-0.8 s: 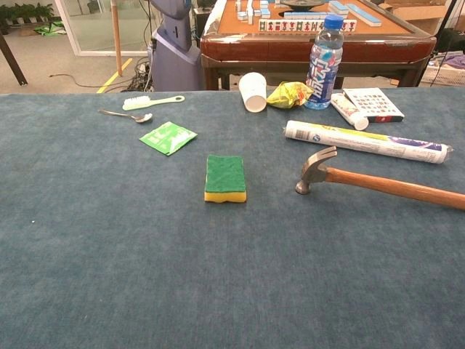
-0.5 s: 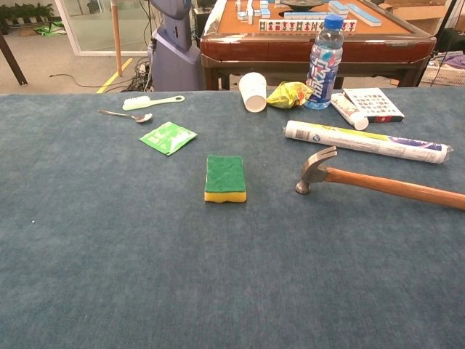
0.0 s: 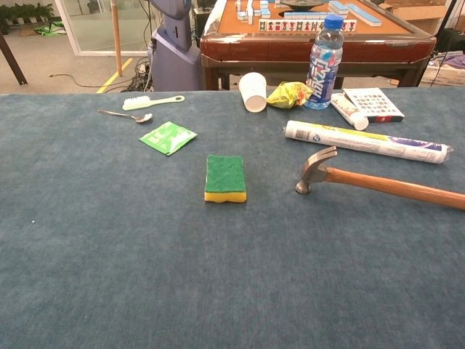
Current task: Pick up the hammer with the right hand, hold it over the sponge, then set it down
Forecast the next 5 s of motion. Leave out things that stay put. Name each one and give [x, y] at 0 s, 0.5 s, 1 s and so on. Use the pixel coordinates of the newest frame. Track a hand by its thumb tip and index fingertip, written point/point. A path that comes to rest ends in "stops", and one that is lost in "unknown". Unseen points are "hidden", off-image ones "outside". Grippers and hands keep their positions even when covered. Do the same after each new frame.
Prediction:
claw hammer with wooden handle: [385, 182] [385, 182] [385, 182] [385, 182] [385, 182] [385, 183] [385, 184] [383, 181] [373, 164] [360, 130] [344, 116]
right robot hand: outside [441, 166]/[409, 123] [396, 183]/[370, 148] [365, 193]/[347, 168] [359, 193]/[345, 177] [357, 188]/[344, 180] [356, 185]/[343, 182] [353, 182]/[341, 184] [345, 167]/[333, 169] [335, 134]/[322, 136] [313, 120]/[300, 125]

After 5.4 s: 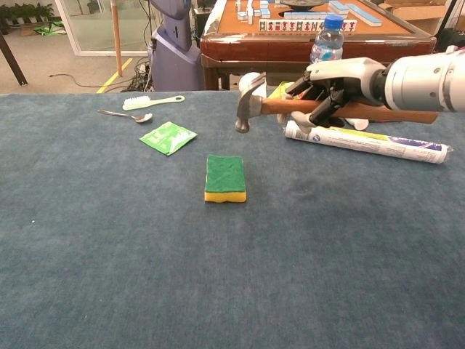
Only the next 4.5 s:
claw hammer with wooden handle: [331, 110] [314, 124] [311, 137] [311, 143] [315, 140] [310, 142] [339, 139] [361, 149] [348, 164] [340, 174]
right robot hand: [293, 114]/[281, 122] [276, 130]/[265, 138] [274, 144]/[264, 152] [273, 150]/[264, 159] [276, 146]/[267, 156] [272, 148]/[264, 159] [301, 143]/[293, 154] [326, 152]/[316, 159] [325, 157]/[310, 145] [344, 126]/[328, 89]

